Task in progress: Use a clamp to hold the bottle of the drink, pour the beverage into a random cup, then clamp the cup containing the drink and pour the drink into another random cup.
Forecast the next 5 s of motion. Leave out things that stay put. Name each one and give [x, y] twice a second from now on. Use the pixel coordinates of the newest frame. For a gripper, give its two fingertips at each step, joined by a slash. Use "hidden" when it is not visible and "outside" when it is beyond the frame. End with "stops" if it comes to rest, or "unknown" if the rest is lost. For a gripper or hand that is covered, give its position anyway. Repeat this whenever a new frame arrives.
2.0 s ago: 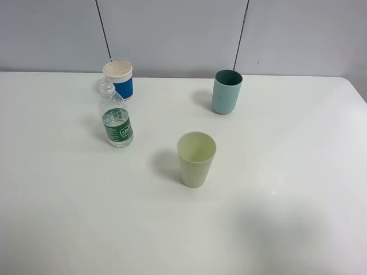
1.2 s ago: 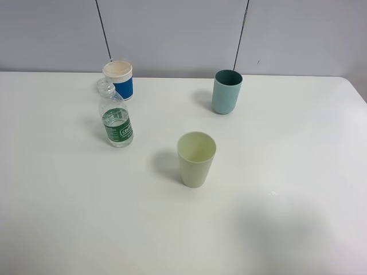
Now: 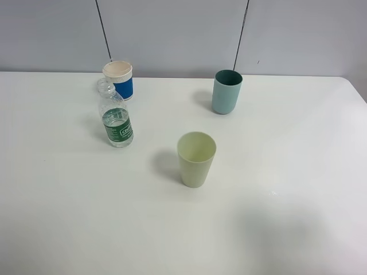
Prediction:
left gripper: outside outside outside outside outside [64, 158]/[66, 161] [87, 165]/[91, 169] [93, 159]/[104, 165] [97, 145]/[116, 153] [100, 131]/[128, 142] [104, 127]/[130, 136]

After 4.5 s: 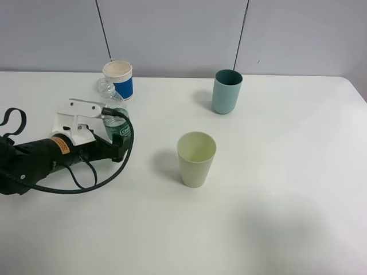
clear plastic bottle with green label: [115, 116] [116, 116] [117, 117] [117, 116] [101, 108] [103, 100] [114, 87] [129, 79] [152, 68] [170, 63] [180, 60]
left gripper: [100, 131]/[128, 143] [104, 127]/[130, 136] [109, 123]/[132, 130] [112, 119]/[133, 124] [97, 110]/[118, 114] [95, 101]/[118, 104] [105, 87]/[129, 92] [119, 77]/[142, 86] [143, 65]/[163, 79] [163, 58]/[179, 75] [174, 54]/[187, 72]

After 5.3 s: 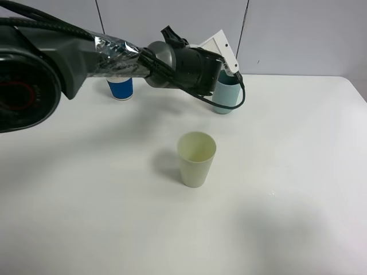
clear plastic bottle with green label: [185, 58] [188, 55] [190, 51] [191, 47] [191, 45] [191, 44] [190, 43] [190, 41] [191, 38] [191, 37] [193, 32]
left gripper: [180, 52]/[191, 70] [185, 47]/[192, 67] [188, 43]/[192, 63] [189, 39]/[189, 60] [190, 37]/[188, 57] [191, 36]/[187, 56] [191, 35]/[185, 55] [192, 33]/[185, 53] [193, 30]/[185, 49] [194, 29]/[185, 48] [196, 25]/[185, 43]

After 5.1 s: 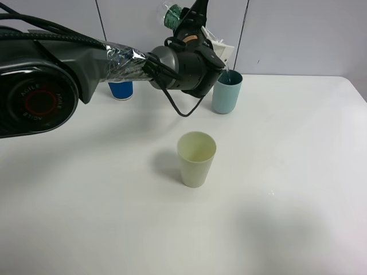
clear plastic bottle with green label: [193, 32] [198, 26] [202, 20] [204, 21] [196, 28] [170, 26] [144, 25] [93, 42] [54, 84] [58, 109] [65, 116]
left gripper: [197, 24]/[185, 42] [201, 18]/[188, 36] [206, 13]/[192, 30] [206, 14]/[194, 32] [196, 21]/[190, 41] [167, 22]/[172, 39] [138, 23]/[155, 37] [87, 47]/[111, 56] [48, 88]/[71, 93] [52, 112]/[75, 117] [60, 120]/[83, 124]

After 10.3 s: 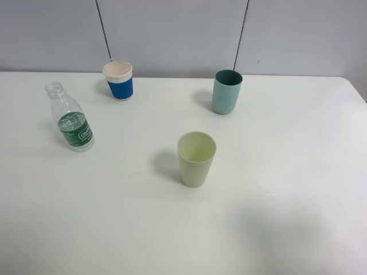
right gripper: outside outside outside outside outside outside outside [279, 95]/[281, 90] [252, 109]/[253, 105] [239, 114]/[240, 110] [232, 116]/[233, 113]

